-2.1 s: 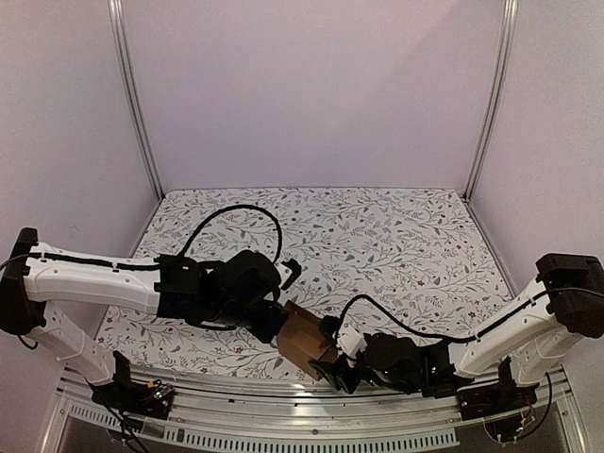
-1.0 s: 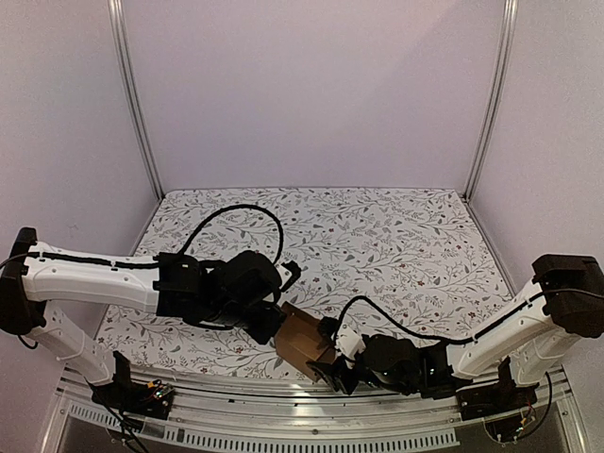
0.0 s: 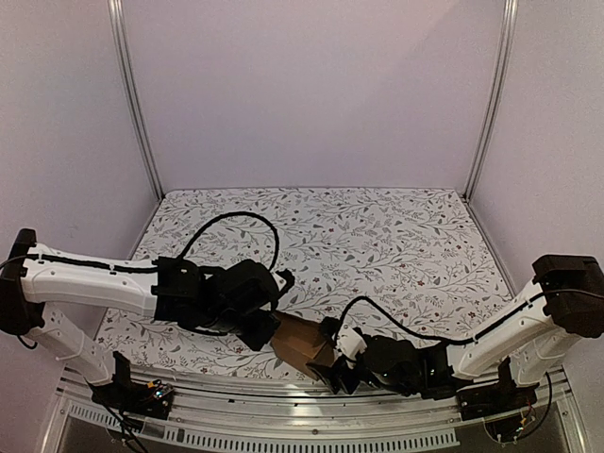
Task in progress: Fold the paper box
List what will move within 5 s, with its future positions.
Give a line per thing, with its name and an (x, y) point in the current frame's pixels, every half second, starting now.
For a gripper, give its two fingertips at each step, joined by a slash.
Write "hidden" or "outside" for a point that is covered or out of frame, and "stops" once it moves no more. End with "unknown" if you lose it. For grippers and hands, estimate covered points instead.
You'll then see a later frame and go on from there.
brown cardboard box: (301, 345) (304, 344) (309, 336) (315, 329) (316, 327) (316, 326) stops
robot's left gripper: (272, 330)/(272, 330) (274, 329)/(274, 329) (275, 324)/(275, 324) (286, 322)/(286, 322) stops
robot's right gripper: (308, 364)/(329, 338) (315, 360)/(343, 324) (325, 332)/(360, 304) (335, 310)/(362, 299) (333, 306)/(351, 299) (337, 307)/(345, 304) (341, 305)/(342, 305) (341, 307)/(342, 307) (340, 302)/(349, 298) (338, 277)/(338, 277) (329, 300)/(329, 300)

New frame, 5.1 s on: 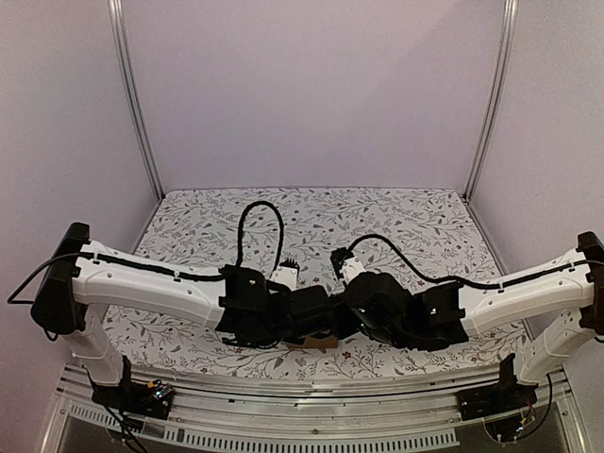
robot's left gripper: (286, 318)/(287, 318) (270, 318)/(297, 326) (265, 323)/(289, 335) (291, 300)/(291, 300) (293, 320)/(293, 320) (292, 320)/(292, 320) (289, 321)/(289, 321) (296, 318)/(296, 318) (298, 317)/(298, 317) (295, 290)/(295, 290) (291, 295)/(291, 295)
robot's right gripper: (329, 300)/(329, 300) (330, 304)/(330, 304) (329, 306)/(329, 306) (328, 307)/(328, 307) (327, 309)/(327, 309) (329, 303)/(329, 303) (330, 274)/(330, 274) (329, 299)/(329, 299) (334, 299)/(334, 299) (355, 324)/(355, 324) (343, 335)/(343, 335)

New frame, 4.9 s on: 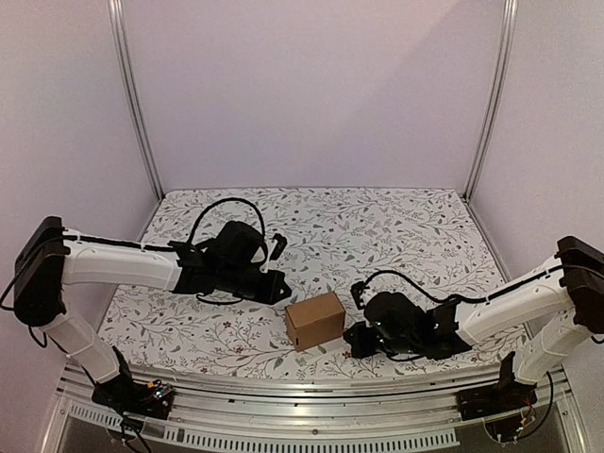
brown cardboard box: (315, 321) (309, 316) (305, 316) (303, 316) (305, 316) (314, 321) stops
robot's left gripper: (290, 293)/(290, 293) (295, 303)/(295, 303) (285, 304)/(285, 304) (288, 307)/(288, 307) (294, 306)/(294, 306) (301, 300)/(301, 300) (286, 287)/(286, 287) (250, 276)/(263, 278) (210, 252)/(247, 259) (186, 205)/(224, 211) (159, 216)/(195, 214)
robot's right gripper: (345, 335)/(345, 335) (327, 317)/(327, 317) (322, 311)/(322, 311) (311, 326)/(311, 326) (313, 322)/(313, 322) (342, 314)/(342, 314) (362, 313)/(363, 313) (368, 289)/(383, 287) (387, 258)/(425, 250) (423, 206)/(461, 202) (454, 210)/(484, 221)

